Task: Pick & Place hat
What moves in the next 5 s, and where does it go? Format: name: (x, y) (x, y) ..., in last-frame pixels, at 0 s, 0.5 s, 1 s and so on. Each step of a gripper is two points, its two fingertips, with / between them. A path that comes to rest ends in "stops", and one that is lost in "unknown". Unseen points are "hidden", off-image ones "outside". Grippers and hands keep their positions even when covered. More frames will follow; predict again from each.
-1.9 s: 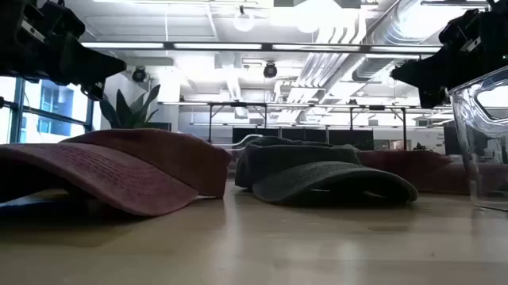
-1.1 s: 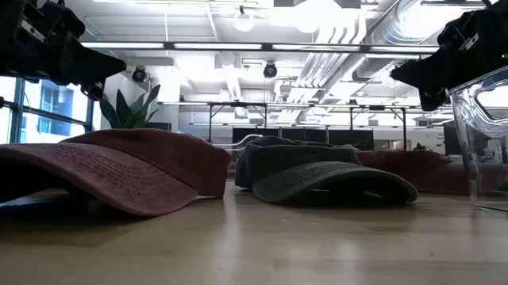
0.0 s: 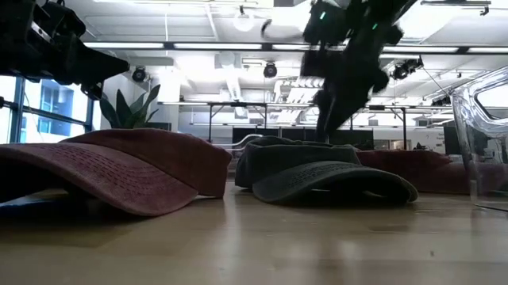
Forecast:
dark green baseball cap: (319, 172) (305, 157) (297, 145) (293, 136) (290, 127) (296, 113) (288, 108) (286, 91) (288, 84) (292, 104) (296, 110)
robot's left gripper: (130, 68)/(130, 68) (138, 49)/(138, 49) (197, 35)/(197, 34) (277, 51)/(279, 53) (289, 83)/(278, 70) (279, 63)/(271, 57) (268, 54)/(268, 54) (261, 40)/(261, 40) (253, 16)/(252, 16) (271, 66)/(254, 48) (248, 67)/(226, 44)
robot's right gripper: (329, 141)/(319, 145) (313, 152)/(312, 152) (304, 64)/(303, 65) (305, 69)/(305, 70) (313, 66)/(312, 67) (323, 52)/(323, 52) (334, 41)/(322, 54) (354, 65)/(331, 77) (339, 41)/(336, 43) (320, 52)/(320, 52) (331, 50)/(331, 50)

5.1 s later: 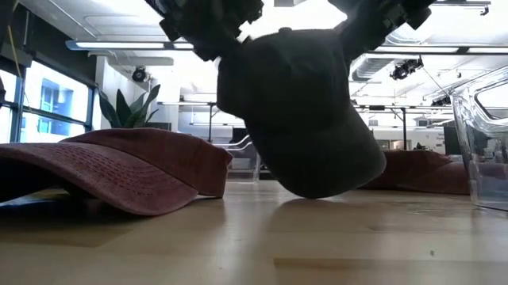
dark green baseball cap: (298, 109) (305, 113) (286, 104) (292, 99) (298, 94) (305, 88) (305, 78) (301, 64) (301, 64) (302, 72) (304, 81)
robot's left gripper: (258, 64)/(239, 45) (261, 66)/(257, 63) (262, 47)/(262, 46) (257, 46)/(257, 46) (266, 34)/(263, 31) (283, 55)/(263, 31) (271, 14)/(263, 6) (265, 4)/(265, 4) (265, 28)/(265, 28) (262, 17)/(262, 16) (276, 32)/(261, 14)
robot's right gripper: (331, 49)/(331, 49) (334, 45)/(333, 45) (327, 30)/(312, 48) (366, 5)/(339, 33) (340, 21)/(338, 24) (322, 38)/(321, 38) (333, 18)/(332, 18) (338, 8)/(336, 10) outside/(340, 0) (341, 8)/(340, 9) (328, 19)/(328, 19)

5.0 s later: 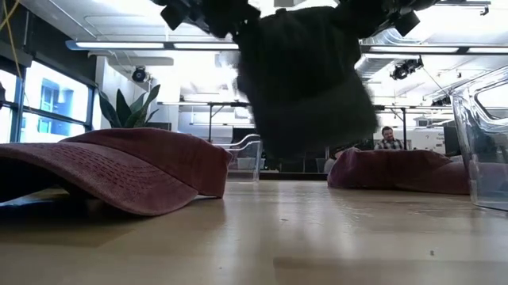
dark green baseball cap: (304, 81) (316, 72) (300, 71) (276, 72) (253, 73) (250, 76) (262, 90) (275, 105) (294, 120) (291, 121) (278, 106)
robot's left gripper: (276, 32)/(261, 14) (266, 35)/(263, 32) (267, 36)/(267, 36) (243, 19)/(243, 19) (240, 20)/(239, 20) (240, 22)/(240, 22) (242, 33)/(242, 33) (259, 67)/(250, 56) (273, 57)/(264, 38) (283, 90)/(276, 79) (281, 74)/(272, 61)
robot's right gripper: (328, 19)/(328, 19) (334, 8)/(334, 8) (336, 8)/(332, 13) (315, 17)/(311, 20) (320, 46)/(302, 61) (302, 66)/(290, 78) (300, 62)/(297, 64) (302, 65)/(302, 65) (306, 80)/(305, 81) stops

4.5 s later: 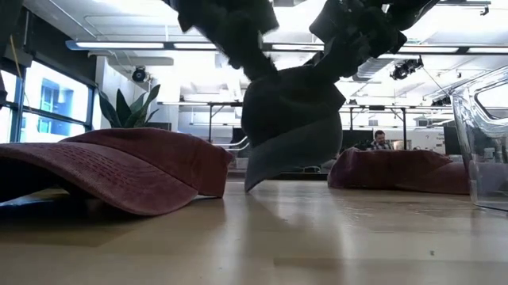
dark green baseball cap: (291, 121) (278, 106) (265, 91) (243, 91) (214, 102) (216, 122) (210, 135) (213, 141) stops
robot's left gripper: (283, 90)/(276, 79) (281, 74)/(272, 61) (271, 49)/(270, 47) (242, 48)/(242, 48) (228, 77)/(227, 77) (225, 98)/(225, 98) (221, 108)/(221, 107) (222, 116)/(222, 116) (209, 104)/(210, 103) (268, 79)/(264, 66) (328, 80)/(329, 72)
robot's right gripper: (306, 80)/(306, 80) (307, 77)/(307, 78) (318, 59)/(310, 67) (339, 50)/(331, 61) (345, 46)/(335, 58) (344, 45)/(335, 57) (344, 45)/(335, 57) (344, 46)/(335, 58) (336, 61)/(331, 71) (355, 105)/(356, 111) (391, 155)/(377, 150)

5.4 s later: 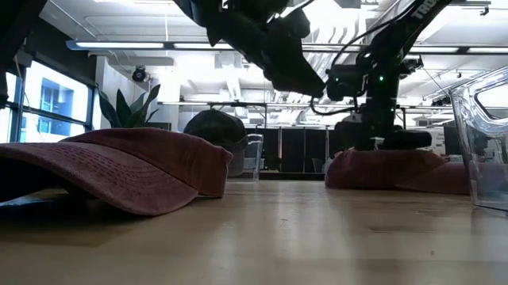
maroon baseball cap: (406, 171) (402, 165) (365, 132) (332, 133) (340, 131) (339, 125) (338, 128) (336, 125) (335, 120) (332, 113) (326, 101)
robot's left gripper: (320, 95)/(323, 88) (288, 111)/(290, 111) (322, 62)/(325, 57) (331, 75)/(339, 74) (322, 99)/(325, 101) (326, 88)/(326, 88) (325, 91)/(325, 91) (309, 71)/(308, 71) (318, 79)/(315, 71) (323, 78)/(319, 75) (302, 25)/(301, 25)
robot's right gripper: (380, 175)/(368, 171) (377, 143)/(377, 143) (362, 101)/(363, 101) (340, 89)/(340, 89) (345, 76)/(345, 77) (370, 59)/(361, 69) (364, 88)/(350, 89) (351, 70)/(350, 72) (341, 62)/(341, 63) (350, 51)/(349, 53) outside/(373, 9)

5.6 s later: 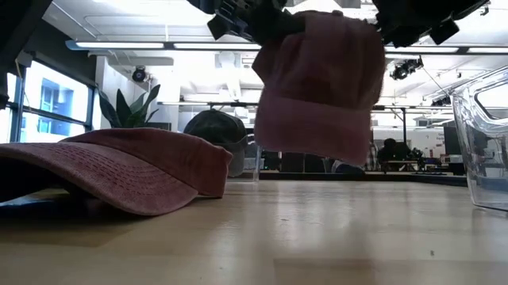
maroon baseball cap: (319, 85) (328, 74) (332, 107) (353, 116) (361, 96) (369, 77) (374, 84) (378, 92) (382, 82) (386, 72) (389, 66)
robot's left gripper: (304, 28)/(303, 27) (303, 23)/(300, 20) (310, 77)/(299, 58) (322, 77)/(313, 61) (339, 70)/(310, 42) (342, 55)/(315, 24) (364, 35)/outside (347, 35)/outside (371, 58)/(345, 30) (360, 30)/(319, 2) (346, 17)/outside
robot's right gripper: (389, 12)/(357, 36) (368, 15)/(366, 17) (348, 44)/(347, 45) (346, 56)/(346, 57) (351, 43)/(351, 44) outside outside (400, 15)/(400, 15) (379, 25)/(378, 25) outside (392, 38)/(391, 39)

